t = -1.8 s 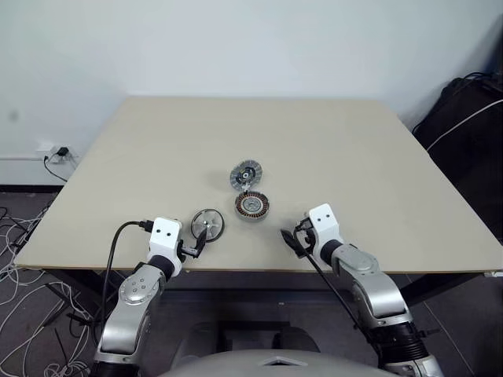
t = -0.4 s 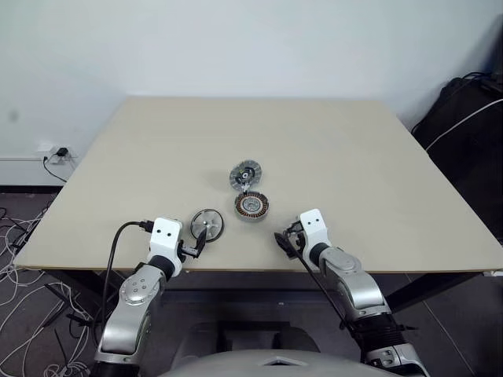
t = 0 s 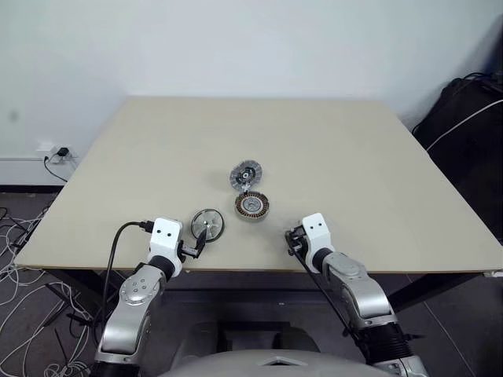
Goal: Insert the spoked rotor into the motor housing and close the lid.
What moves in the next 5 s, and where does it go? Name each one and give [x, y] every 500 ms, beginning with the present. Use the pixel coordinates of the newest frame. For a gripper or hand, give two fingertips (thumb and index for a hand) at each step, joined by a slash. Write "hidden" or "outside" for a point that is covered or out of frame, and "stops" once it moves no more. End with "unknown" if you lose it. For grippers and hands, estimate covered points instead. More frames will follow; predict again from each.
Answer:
right gripper: [286, 232]/[294, 228] [268, 217]/[275, 213] [251, 205]/[257, 201] [247, 204]/[253, 200] [244, 203]/[250, 200] [239, 206]/[253, 197] [241, 204]/[252, 198] [242, 204]/[249, 199] [239, 204]/[246, 199] stops

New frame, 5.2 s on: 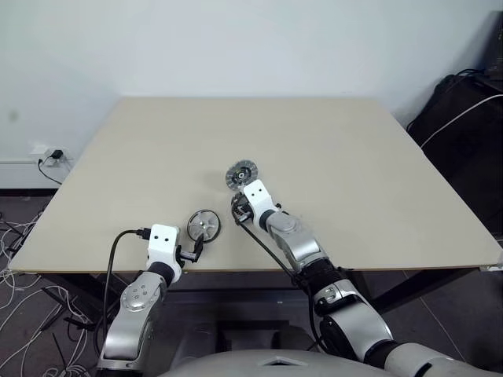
spoked metal rotor: [204, 225] [204, 225] [204, 225] [204, 225] [204, 225] [205, 225] [207, 225] [211, 222] [213, 221] [213, 219] [236, 189]
left gripper: [169, 229]/[203, 233] [169, 229]/[203, 233] [169, 229]/[204, 233] [169, 229]/[204, 233] [169, 230]/[203, 233] [173, 231]/[200, 227] [199, 219]/[209, 216] [212, 219]/[218, 214] [209, 220]/[213, 216] [206, 220]/[209, 215] [228, 194]/[231, 187]
right gripper: [234, 202]/[241, 196] [237, 202]/[254, 193] [237, 205]/[252, 194] [235, 206]/[251, 194] [241, 203]/[254, 193] [259, 195]/[264, 191] [262, 200]/[266, 196] [266, 204]/[270, 201] [265, 205]/[268, 202] [263, 207]/[267, 203] [267, 211]/[271, 208]

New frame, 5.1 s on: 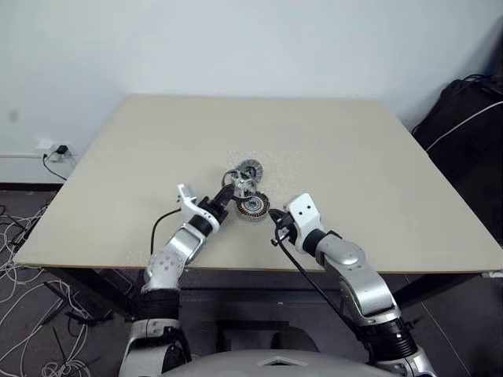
spoked metal rotor: [239, 185] [262, 193] [259, 198] [259, 194] [260, 196] [262, 197] [258, 196] [253, 197] stops
left gripper: [231, 190]/[233, 184] [255, 195]/[258, 189] [252, 199]/[254, 194] [252, 193]/[254, 187] [248, 191]/[248, 184] [223, 215]/[235, 213] [207, 223]/[213, 221] [210, 225]/[216, 223] [212, 228]/[217, 225] stops
right gripper: [268, 211]/[272, 208] [270, 212]/[274, 210] [270, 212]/[274, 210] [269, 211]/[273, 208] [267, 210]/[272, 207] [267, 207]/[272, 203] [259, 198]/[266, 192] [252, 198]/[259, 192] [249, 203]/[255, 196] [250, 200]/[256, 193] [252, 197]/[258, 190]

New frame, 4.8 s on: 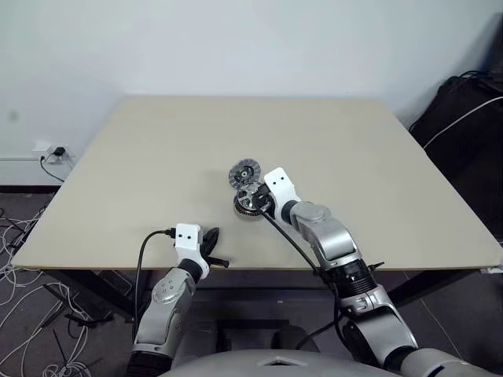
right gripper: [252, 197]/[259, 191] [251, 196]/[257, 189] [249, 197]/[256, 191] [248, 199]/[254, 193] [248, 202]/[254, 196] [248, 202]/[256, 194] [243, 195]/[252, 185] [238, 199]/[248, 189] [246, 212]/[251, 198] [247, 215]/[250, 198] [248, 216]/[251, 198]

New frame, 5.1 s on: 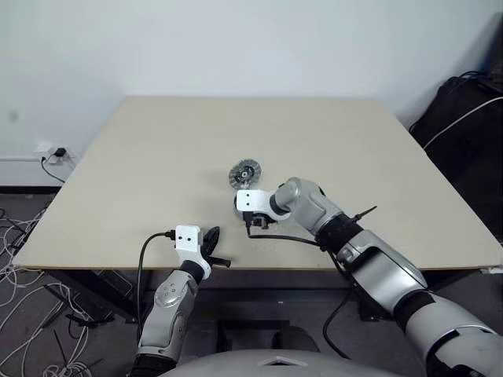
spoked metal rotor: [249, 202] [259, 209] [268, 217] [268, 220] [268, 221] [269, 222] [273, 222] [273, 221] [271, 218] [265, 217] [260, 216]
motor housing with copper coils: [250, 206] [259, 213] [269, 219] [268, 222] [268, 224] [269, 225] [273, 225] [273, 224] [271, 222] [265, 220] [260, 219]
round grey motor lid: [244, 174] [259, 181] [274, 189] [279, 193] [280, 195] [282, 196] [286, 197] [289, 197] [291, 199] [288, 202] [285, 205]
right gripper: [248, 216]/[251, 198] [256, 222]/[261, 206] [263, 227]/[270, 214] [261, 229]/[268, 215] [266, 231]/[272, 214] [273, 232]/[278, 214] [278, 234]/[279, 215] [278, 236]/[279, 211] [274, 236]/[275, 205] [260, 232]/[259, 203] [246, 229]/[244, 201]

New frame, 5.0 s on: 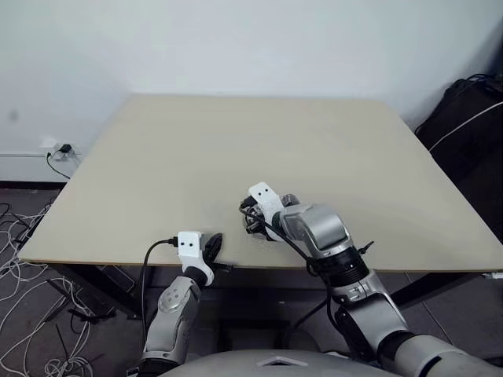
spoked metal rotor: [260, 216] [256, 218] [258, 217] [265, 207] [264, 209] [265, 210] [268, 210] [276, 214] [270, 218] stops
motor housing with copper coils: [260, 219] [256, 220] [258, 219] [265, 209] [264, 212] [265, 213] [268, 213] [276, 218] [270, 221] stops
round grey motor lid: [285, 205] [277, 202] [276, 196] hidden [270, 184] [272, 184] [284, 187] [302, 200] [292, 201] stops
right gripper: [246, 229]/[244, 201] [215, 204]/[222, 190] [208, 183]/[218, 171] [209, 182]/[220, 171] [251, 220]/[258, 202] [267, 227]/[271, 207] [272, 228]/[277, 200] [276, 229]/[287, 208] [260, 225]/[271, 210] [271, 234]/[276, 216] [270, 233]/[274, 215]
human hand: outside [318, 235]/[307, 221] [281, 219]/[271, 204] [274, 208]/[264, 192] outside outside outside outside outside outside outside

